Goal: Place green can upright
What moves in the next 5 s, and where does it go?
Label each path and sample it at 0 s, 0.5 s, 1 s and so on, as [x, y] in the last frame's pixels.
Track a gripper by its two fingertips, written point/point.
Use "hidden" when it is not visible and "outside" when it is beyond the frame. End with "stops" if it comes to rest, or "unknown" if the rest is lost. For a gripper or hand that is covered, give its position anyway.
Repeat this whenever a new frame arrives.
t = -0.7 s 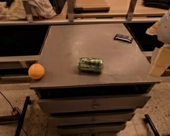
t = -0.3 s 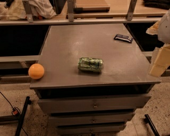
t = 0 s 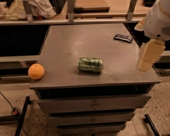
green can: [91, 65] [91, 65] [91, 65] [91, 65] [91, 65] [91, 65] [91, 65] [89, 66] [92, 64] [98, 58] [107, 52]
robot gripper: [142, 73]/[135, 28] [119, 65]/[115, 24] [101, 65]/[100, 25] [88, 69]/[91, 30] [83, 73]/[88, 36] [81, 75]/[86, 40] [80, 77]/[85, 45] [80, 75]/[82, 57] [82, 71]/[84, 58] [88, 64]/[90, 51] [97, 55]/[99, 43]

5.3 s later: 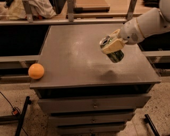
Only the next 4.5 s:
green can: [112, 49] [110, 47] [108, 46] [106, 49] [105, 52] [104, 54] [104, 56] [104, 57] stops
robot gripper: [103, 51]/[105, 40] [103, 47]/[105, 36] [102, 44]/[105, 35] [101, 46]/[104, 37] [100, 50]/[103, 41] [99, 53]/[102, 43] [98, 55]/[102, 45] [99, 58]/[103, 45] [104, 65]/[109, 41] [108, 63]/[114, 39]

